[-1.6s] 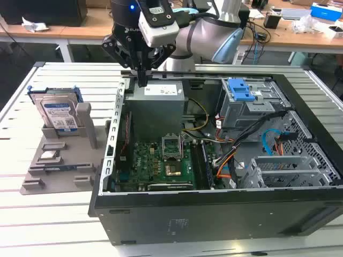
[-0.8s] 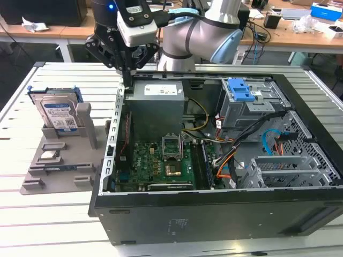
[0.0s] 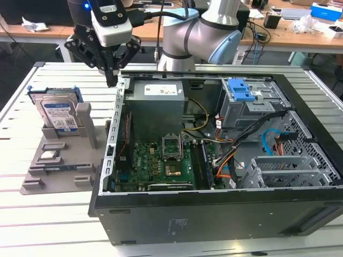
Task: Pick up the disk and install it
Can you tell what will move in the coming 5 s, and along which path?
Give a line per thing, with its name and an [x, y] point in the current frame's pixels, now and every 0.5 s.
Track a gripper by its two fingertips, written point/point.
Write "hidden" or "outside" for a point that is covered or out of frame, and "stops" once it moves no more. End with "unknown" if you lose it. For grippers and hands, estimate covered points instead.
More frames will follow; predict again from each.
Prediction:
gripper: [116, 83]/[116, 83] [108, 83]/[108, 83] [101, 83]/[100, 83] [95, 83]/[95, 83] [89, 83]/[89, 83] [82, 83]/[81, 83] [73, 83]/[73, 83] [67, 83]/[66, 83] [60, 84]/[60, 84] [54, 84]/[53, 84] [46, 84]/[46, 84]

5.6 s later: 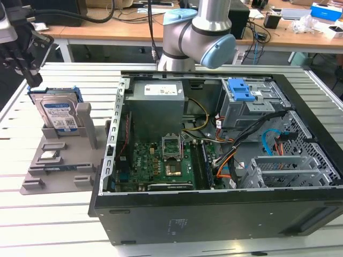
gripper: [38, 84]/[38, 84] [33, 83]/[33, 83] [30, 82]/[30, 82] [29, 82]/[29, 82] stops

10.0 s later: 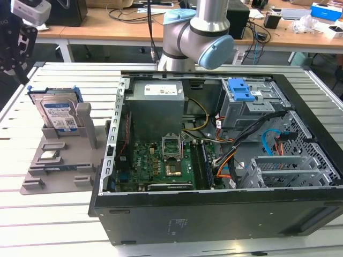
gripper: [25, 81]/[24, 82] [24, 82]/[24, 82] [24, 82]/[24, 82] [24, 82]/[24, 82] [23, 82]/[23, 82] [23, 82]/[23, 82] [23, 82]/[23, 82] [23, 82]/[23, 82] [22, 82]/[22, 82] [23, 81]/[22, 83] [26, 77]/[18, 87]

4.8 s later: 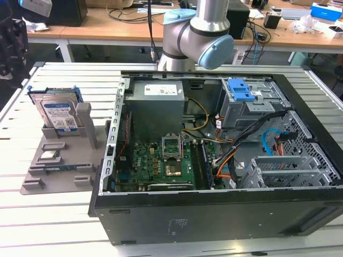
gripper: [26, 78]/[19, 86] [27, 77]/[19, 87] [30, 77]/[23, 86] [34, 74]/[27, 84] [36, 74]/[30, 83] [39, 79]/[34, 88] [42, 81]/[37, 90] [44, 85]/[39, 93] [46, 90]/[42, 98] [49, 93]/[45, 102] [51, 97]/[48, 106]

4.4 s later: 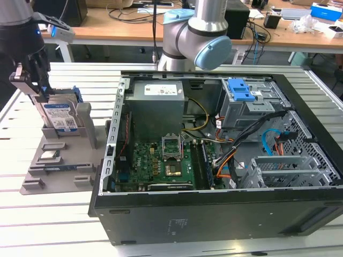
gripper: [48, 92]/[44, 101] [51, 96]/[47, 105] [53, 99]/[50, 107] [53, 99]/[50, 108] [53, 100]/[50, 107] [53, 100]/[50, 107] [53, 100]/[51, 108] [53, 100]/[51, 108] [52, 98]/[50, 105] [51, 96]/[49, 103] [50, 93]/[48, 101]

